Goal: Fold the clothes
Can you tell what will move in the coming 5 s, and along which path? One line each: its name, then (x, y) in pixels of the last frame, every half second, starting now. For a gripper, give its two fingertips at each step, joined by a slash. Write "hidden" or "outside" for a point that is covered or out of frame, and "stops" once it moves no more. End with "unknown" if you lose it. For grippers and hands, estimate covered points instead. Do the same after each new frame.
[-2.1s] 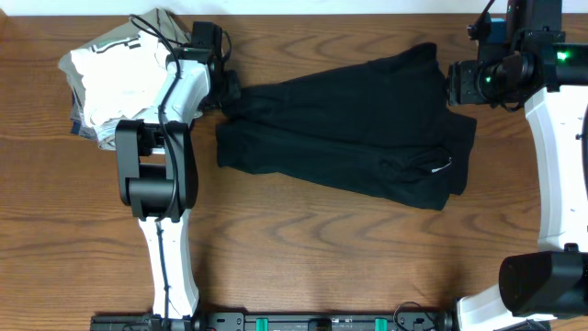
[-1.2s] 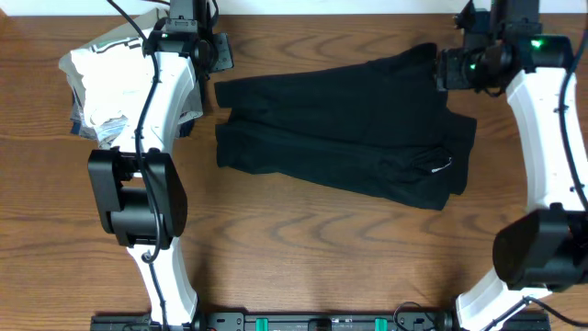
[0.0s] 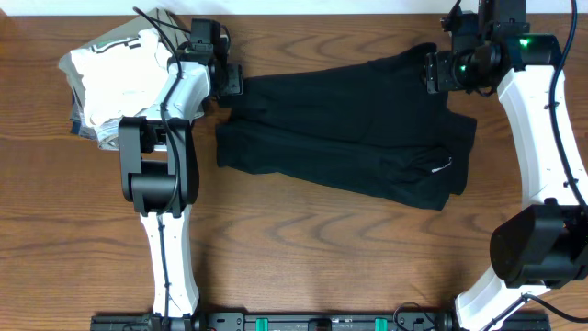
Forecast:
robot's left gripper: (215, 84)/(238, 84) (226, 83)/(227, 83) (222, 73)/(223, 72) (221, 74)/(222, 74) (221, 74)/(222, 74) (221, 74)/(222, 74) (221, 74)/(222, 74) (221, 74)/(222, 74) (221, 73)/(222, 73) (221, 69)/(222, 69) (218, 60)/(219, 60)
robot's right gripper: (422, 77)/(453, 74) (422, 75)/(453, 73) (418, 48)/(447, 44) (416, 51)/(444, 52) (422, 53)/(449, 56) (418, 46)/(444, 51) (405, 36)/(430, 38) (406, 39)/(427, 41) (414, 38)/(427, 42) (422, 40)/(422, 40) (434, 31)/(434, 31)

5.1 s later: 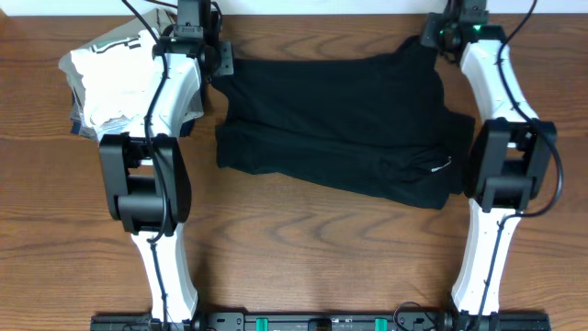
black pants: (351, 124) (351, 135) (351, 148) (352, 150) (352, 153) (353, 154) (353, 154) (353, 154) (352, 153) (348, 151) (345, 149)
robot's left gripper: (217, 60)/(218, 60) (207, 56)/(208, 56) (206, 93)/(207, 93) (218, 121)/(219, 121) (214, 137)/(229, 138) (207, 129)/(237, 130) (201, 132)/(233, 132) (218, 145)/(245, 145) (234, 147)/(235, 147) (226, 129)/(227, 129) (253, 121)/(254, 121)
robot's right gripper: (437, 31)/(437, 31) (451, 53)/(451, 53) (444, 98)/(444, 98) (435, 129)/(435, 129) (428, 155)/(436, 156) (448, 138)/(465, 143) (450, 130)/(471, 137) (449, 129)/(470, 136) (448, 128)/(468, 134) stops

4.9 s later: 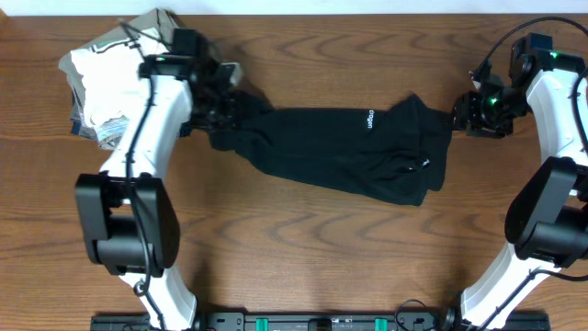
black pants: (342, 149) (358, 152) (365, 153) stops
robot's left gripper: (241, 122)/(242, 122) (289, 126)/(290, 127) (309, 122)/(323, 127) (325, 126)/(342, 135) (292, 115)/(306, 120) (283, 119)/(287, 120) (300, 122)/(301, 123) (340, 124)/(341, 125) (320, 115)/(321, 115) (291, 124)/(292, 124) (329, 128)/(330, 128)

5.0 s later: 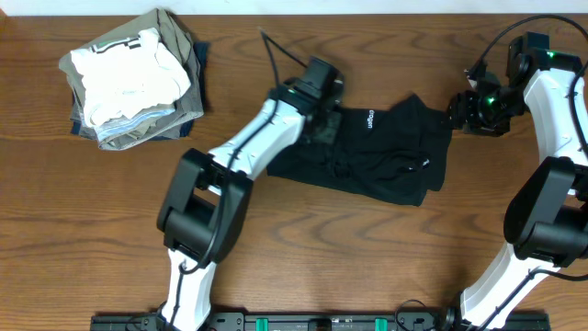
black pants: (363, 152) (363, 152) (363, 152) (363, 152) (363, 152) (363, 152) (363, 152) (363, 152) (362, 153) (382, 155) (401, 143)
robot's left gripper: (329, 128)/(330, 128) (343, 132)/(343, 132) (309, 129)/(310, 129) (307, 161)/(308, 161) (323, 163)/(324, 164) (328, 155)/(328, 156) (297, 120)/(299, 120) (270, 122)/(272, 122) (267, 121)/(269, 121) (244, 115)/(246, 115) (207, 110)/(209, 110)
robot's right gripper: (441, 125)/(465, 130) (441, 125)/(465, 131) (441, 125)/(465, 131) (436, 124)/(460, 130) (435, 124)/(460, 130) (430, 126)/(460, 133) (425, 142)/(459, 152) (420, 143)/(451, 155) (420, 153)/(422, 154) (447, 151)/(447, 151) (440, 118)/(440, 118)

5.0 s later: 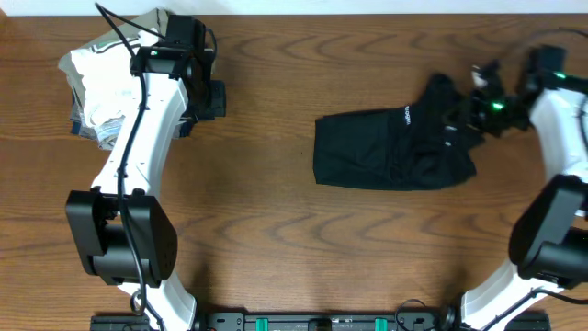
black pants: (401, 143) (349, 145) (330, 149) (329, 150) (329, 150) (328, 149) (328, 148) stops
robot's left gripper: (207, 110)/(209, 110) (206, 110)/(208, 110) (207, 107)/(209, 107) (207, 107)/(209, 107) (207, 107)/(209, 107) (207, 107)/(209, 107) (201, 106)/(204, 106) (201, 107)/(204, 107) (222, 125)/(241, 121) (272, 144)/(293, 135) (282, 156)/(302, 146)
robot's right gripper: (440, 118)/(440, 118) (344, 119)/(344, 119) (299, 140)/(316, 133) (318, 131)/(335, 124) (328, 124)/(348, 118) (306, 176)/(320, 169) (307, 183)/(325, 174) (306, 175)/(328, 165) (356, 101)/(391, 94) (379, 93)/(415, 90) (379, 93)/(415, 90)

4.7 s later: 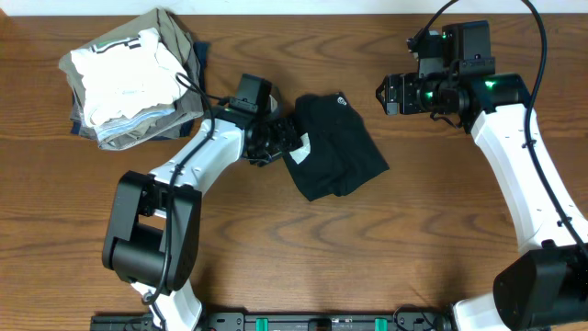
black pants: (332, 146) (333, 146) (343, 144) (320, 120) (254, 63) (197, 44) (140, 25) (131, 47) (130, 53) stops
robot's left gripper: (282, 152)/(302, 143) (286, 158)/(306, 149) (308, 149)/(310, 148) (294, 119)/(295, 119) (243, 40)/(243, 39) (160, 18)/(160, 17) (94, 6)/(94, 4) (131, 72)/(131, 69) (138, 109)/(151, 87) (122, 89)/(152, 81) (98, 29)/(136, 23)

